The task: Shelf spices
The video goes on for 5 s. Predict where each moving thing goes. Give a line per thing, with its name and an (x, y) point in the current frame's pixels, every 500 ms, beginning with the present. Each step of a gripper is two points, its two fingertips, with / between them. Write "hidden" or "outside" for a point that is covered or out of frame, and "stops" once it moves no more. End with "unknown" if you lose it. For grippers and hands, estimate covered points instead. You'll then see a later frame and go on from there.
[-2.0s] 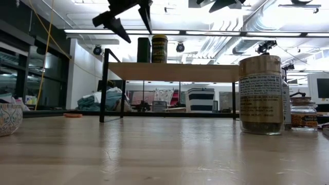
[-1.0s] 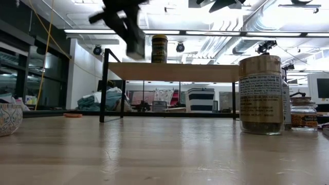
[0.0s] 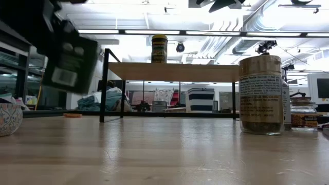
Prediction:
green rectangular tin: (71, 64) (74, 103) stops
seasoning can with yellow lid: (159, 50) (159, 50) (159, 50) (159, 50) (159, 50) (159, 50) (157, 50) (162, 38) (170, 45) (175, 80) (177, 99)
robot's left gripper: (68, 66)/(59, 62) (81, 96)/(73, 93) (80, 78)/(66, 69) (99, 34)/(100, 26) (104, 33)/(109, 28) (103, 41)/(110, 37) (102, 44)/(109, 41) (103, 35)/(109, 34) (104, 16)/(110, 8) (108, 6)/outside (108, 7)/outside
robot's right gripper: (197, 4)/(208, 13) (197, 4)/(208, 13) outside/(197, 8) (166, 17)/(176, 26) (160, 27)/(169, 35) (151, 40)/(160, 46) (150, 41)/(157, 46) outside (157, 29)/(168, 41) (167, 64)/(176, 68) (160, 64)/(172, 68)

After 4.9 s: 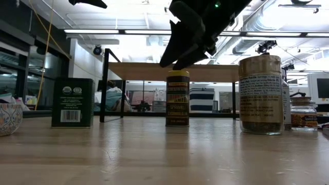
seasoning can with yellow lid: (177, 99) (177, 99) (177, 99) (177, 99) (177, 99) (177, 99) (177, 99) (177, 99) (177, 99) (154, 98) (146, 98)
robot's left gripper: (108, 7)/outside (108, 7)/outside (130, 25)/(131, 24) (149, 57)/(149, 56) (147, 70)/(147, 70) (145, 75)/(145, 75) (144, 54)/(144, 54) (118, 44)/(118, 44) (78, 52)/(78, 52) (58, 39)/(58, 39) (55, 33)/(55, 33)
robot's right gripper: (161, 66)/(173, 70) (152, 12)/(163, 24) (233, 44)/(233, 44) (251, 63)/(251, 63) (231, 78)/(231, 78) (222, 83)/(222, 83) (225, 64)/(225, 64) (210, 53)/(210, 53) (198, 92)/(198, 92) (169, 81)/(169, 81) (162, 51)/(162, 51)

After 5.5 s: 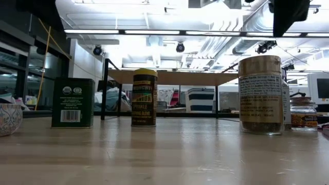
glass jar with tan lid and label: (261, 95) (207, 92) (154, 90) (122, 88) stops
herb jar with white lid and label: (272, 100) (272, 100) (272, 100) (270, 99) (236, 99) (186, 106) (176, 116) stops
robot's left gripper: (63, 31)/(63, 31) (61, 32)/(61, 32) (60, 32)/(60, 32) (61, 32)/(61, 32) (58, 33)/(58, 33) (59, 32)/(59, 32) (88, 35)/(88, 35) (137, 64)/(137, 64) (157, 57)/(157, 57) (159, 67)/(159, 67) (130, 80)/(130, 80)
robot's right gripper: (275, 39)/(275, 39) (275, 72)/(275, 72) (183, 52)/(183, 52) (277, 66)/(277, 66) (257, 92)/(257, 92) (207, 64)/(207, 64) (202, 77)/(202, 77) (198, 84)/(198, 84) (193, 79)/(193, 79) (183, 65)/(183, 65) (194, 62)/(194, 62)

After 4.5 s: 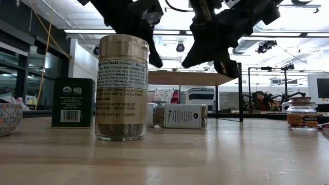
green rectangular tin: (73, 103) (73, 103) (64, 102) stops
herb jar with white lid and label: (177, 116) (177, 116) (177, 116) (177, 116) (177, 116) (175, 108) (169, 83) (163, 59) hidden hidden hidden
robot's left gripper: (161, 65)/(161, 65) (133, 79)/(133, 79) (131, 71)/(131, 71) (124, 76)/(124, 75) (123, 76)/(125, 74) (117, 74)/(120, 71) (112, 68)/(115, 65) (116, 39)/(119, 35) outside outside outside
robot's right gripper: (183, 67)/(183, 67) (192, 61)/(192, 61) (200, 64)/(200, 64) (193, 55)/(193, 69) (178, 93)/(175, 96) (164, 115)/(167, 113) (156, 123)/(161, 120) (135, 70)/(141, 74) outside outside outside

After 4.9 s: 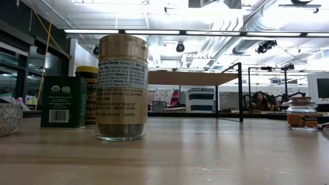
herb jar with white lid and label: hidden hidden hidden hidden hidden (149, 0) (152, 0) (152, 0) (157, 9) (162, 18) (167, 28)
robot's right gripper: outside outside outside outside outside outside outside outside outside outside (164, 25)/(161, 32)

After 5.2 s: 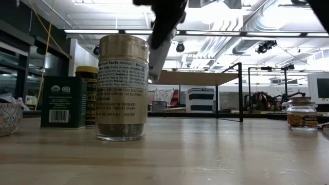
herb jar with white lid and label: (162, 50) (157, 69) (150, 86) (143, 97) hidden hidden hidden hidden hidden hidden hidden
robot's right gripper: (154, 47)/(154, 53) (143, 77)/(146, 82) (142, 78)/(147, 83) (138, 77)/(144, 83) (134, 74)/(139, 81) (129, 64)/(134, 73) (132, 67)/(137, 76) (170, 65)/(169, 72) (241, 68)/(234, 73) outside (295, 116)/(295, 116)

